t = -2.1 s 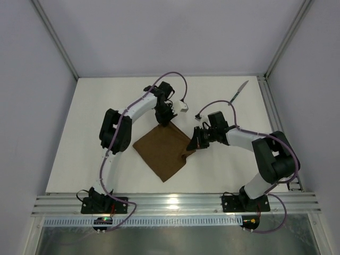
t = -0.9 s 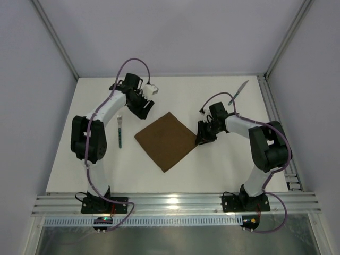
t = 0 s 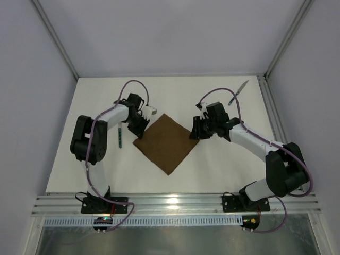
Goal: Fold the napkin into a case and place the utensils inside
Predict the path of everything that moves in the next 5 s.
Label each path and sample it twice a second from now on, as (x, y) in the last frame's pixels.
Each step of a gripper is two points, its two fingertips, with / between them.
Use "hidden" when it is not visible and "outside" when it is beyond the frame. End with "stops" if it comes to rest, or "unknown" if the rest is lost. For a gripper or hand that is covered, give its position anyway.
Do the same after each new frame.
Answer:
brown cloth napkin: (166, 143) (165, 149) (164, 151) (164, 151) (165, 150) (166, 149) (166, 149) (166, 149) (165, 149) stops
robot's left gripper: (141, 138)/(142, 138) (134, 155)/(138, 160) (138, 154)/(136, 165) (139, 165)/(133, 175) (140, 161)/(136, 167) (139, 164)/(139, 164) (141, 165)/(141, 165) (141, 166)/(141, 166) (141, 166)/(141, 166) (141, 158)/(139, 171) (129, 146)/(133, 160)
robot's right gripper: (190, 137)/(194, 137) (184, 146)/(188, 145) (181, 148)/(185, 147) (182, 153)/(184, 153) (184, 150)/(186, 151) (184, 138)/(188, 137) (174, 169)/(178, 157) (167, 177)/(170, 163) (163, 171)/(165, 165) (164, 165)/(164, 165) (162, 168)/(162, 168)

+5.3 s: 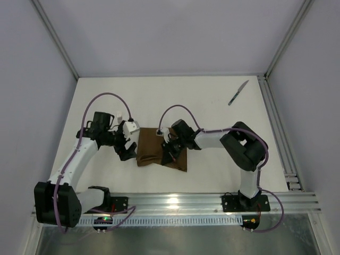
brown cloth napkin: (162, 148) (162, 147) (162, 147) (163, 146) (163, 146) (164, 146) (164, 146) (165, 145) (166, 143) stops
robot's left gripper: (130, 141)/(137, 156) (141, 146)/(143, 164) (150, 152)/(148, 170) (146, 151)/(146, 162) (145, 151)/(146, 157) (145, 156)/(145, 156) (145, 158)/(145, 158) (145, 146)/(145, 146) (147, 141)/(147, 141) stops
robot's right gripper: (162, 164)/(162, 164) (161, 162)/(162, 162) (162, 161)/(162, 161) (162, 161)/(162, 161) (163, 162)/(163, 162) (162, 161)/(165, 159) (166, 146)/(166, 146) (166, 151)/(166, 151) (167, 153)/(167, 152) (169, 134)/(174, 132) (159, 151)/(166, 144)

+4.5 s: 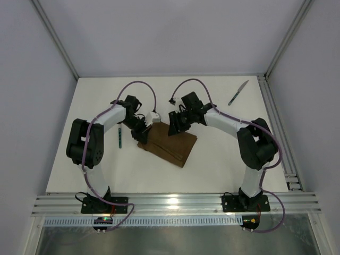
robot's left gripper: (147, 143)/(147, 143) (146, 143)/(146, 143) (145, 145)/(145, 145) (146, 144)/(146, 144) (147, 142)/(147, 142) (144, 119)/(147, 123) (153, 130)/(156, 132) (149, 140)/(150, 141) (140, 130)/(144, 133) (136, 135)/(141, 143) (142, 144)/(145, 153)
robot's right gripper: (169, 135)/(173, 133) (160, 151)/(166, 144) (158, 151)/(165, 144) (164, 162)/(171, 154) (168, 157)/(168, 157) (169, 155)/(169, 155) (169, 156)/(169, 156) (170, 154)/(170, 154) stops

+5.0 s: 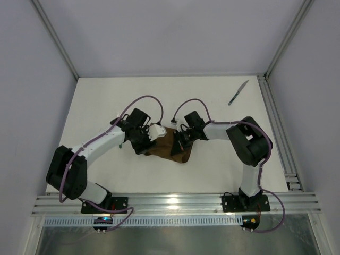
brown cloth napkin: (168, 144) (168, 144) (172, 143) (174, 142) (176, 141) (176, 141) (176, 142) (176, 142) (177, 142) (176, 140) (176, 139)
robot's left gripper: (142, 144)/(145, 153) (145, 148)/(145, 148) (148, 143)/(148, 143) (151, 140)/(151, 140) (156, 136)/(156, 136) (159, 136)/(159, 136) (159, 136)/(159, 136) (159, 136)/(159, 136) (156, 127)/(160, 130) (152, 129)/(155, 132) (155, 134)/(155, 134)
robot's right gripper: (171, 155)/(171, 155) (171, 155)/(171, 155) (170, 155)/(175, 153) (173, 135)/(173, 135) (167, 136)/(167, 136) (167, 136)/(167, 136) (172, 130)/(174, 130) (172, 144)/(176, 143) (176, 143)/(176, 143) (175, 142)/(175, 142) (173, 141)/(173, 141)

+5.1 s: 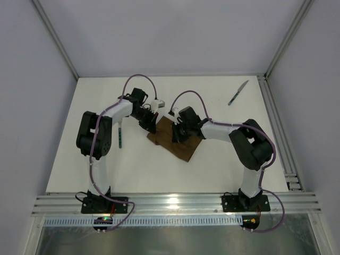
robot's left gripper: (156, 133)/(156, 133) (157, 132)/(157, 132) (157, 132)/(158, 132) (153, 127)/(157, 129) (159, 127)/(159, 127) (161, 126)/(161, 126) (161, 127)/(161, 127) (161, 128)/(161, 128) (156, 121)/(160, 122) (150, 132)/(154, 135) (155, 134)/(157, 135)
robot's right gripper: (173, 141)/(173, 141) (172, 133)/(177, 131) (162, 137)/(162, 137) (162, 140)/(162, 140) (163, 140)/(163, 140) (162, 140)/(162, 140) (171, 144)/(171, 144) (188, 156)/(188, 156) stops

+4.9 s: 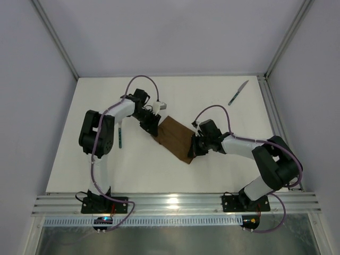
robot's left gripper: (155, 134)/(157, 136) (158, 132)/(158, 132) (159, 132)/(159, 132) (159, 133)/(159, 133) (156, 127)/(160, 129) (163, 125)/(165, 128) (162, 128)/(162, 128) (166, 127)/(166, 127) stops
robot's right gripper: (189, 155)/(189, 155) (187, 144)/(190, 143) (169, 134)/(175, 132) (170, 135)/(171, 135) (170, 133)/(170, 133) (170, 133)/(170, 133) (170, 133)/(170, 133) (171, 133)/(171, 133) (176, 130)/(176, 130) (182, 153)/(182, 153) (194, 161)/(195, 161)

